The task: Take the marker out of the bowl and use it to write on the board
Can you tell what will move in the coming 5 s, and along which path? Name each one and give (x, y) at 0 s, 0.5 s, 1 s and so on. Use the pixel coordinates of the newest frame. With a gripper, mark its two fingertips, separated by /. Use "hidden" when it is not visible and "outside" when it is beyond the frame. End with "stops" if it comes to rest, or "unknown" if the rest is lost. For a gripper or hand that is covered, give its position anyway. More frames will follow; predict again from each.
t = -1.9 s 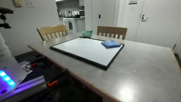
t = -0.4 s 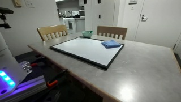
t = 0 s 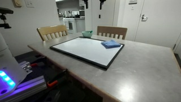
gripper: (101, 9)/(89, 9) (103, 11)/(91, 11) (99, 12)/(88, 10) (94, 16)/(85, 15) (90, 20)/(83, 20) (89, 21)/(83, 20) (85, 24)/(79, 24) (86, 27)/(80, 28) (88, 27)/(82, 28) (87, 29)/(83, 30) (89, 30)/(84, 31)

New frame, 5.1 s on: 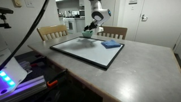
gripper: (89, 30)/(84, 31) (91, 31)/(86, 32) (92, 32)/(87, 33) (91, 32)/(87, 33) (91, 32)/(87, 33) (91, 32)/(87, 33) (91, 32)/(88, 33) (91, 33)/(88, 33) (91, 33)/(88, 33) (90, 33)/(89, 33) (89, 32)/(88, 32)

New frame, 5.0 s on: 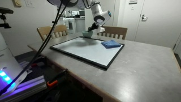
green and white marker: (87, 32) (87, 30) (87, 28) (86, 23) (86, 21) (88, 21) (89, 22) (91, 25) (87, 26) (84, 24) (84, 27)
gripper: (89, 32)/(88, 32) (87, 28)/(86, 29) (88, 25)/(87, 25) (87, 21)/(86, 21) (86, 18)/(84, 18) (87, 17)/(86, 17) (90, 20)/(88, 20) (91, 23)/(90, 23) (88, 23)/(86, 23) (86, 22)/(84, 22) (84, 25)/(82, 25)

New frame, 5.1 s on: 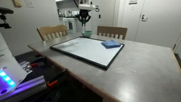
green and white marker: (83, 28) (84, 30) (85, 33) (86, 34) (87, 34) (86, 34) (86, 34) stops
gripper: (85, 26)/(83, 26) (85, 29)/(83, 29) (85, 33)/(83, 33) (87, 32)/(86, 33) (87, 32)/(86, 33) (87, 32)/(86, 33) stops

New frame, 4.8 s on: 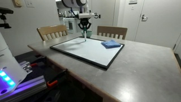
green and white marker: (85, 34) (85, 34) (84, 34) (84, 34) (85, 31) (87, 30) (88, 31) (89, 32) (89, 33) stops
gripper: (86, 33)/(84, 33) (86, 33)/(84, 33) (85, 33)/(83, 33) (85, 33)/(83, 33) (86, 31)/(84, 31) (89, 29)/(87, 29) (91, 31)/(89, 31) (90, 33)/(89, 33) stops

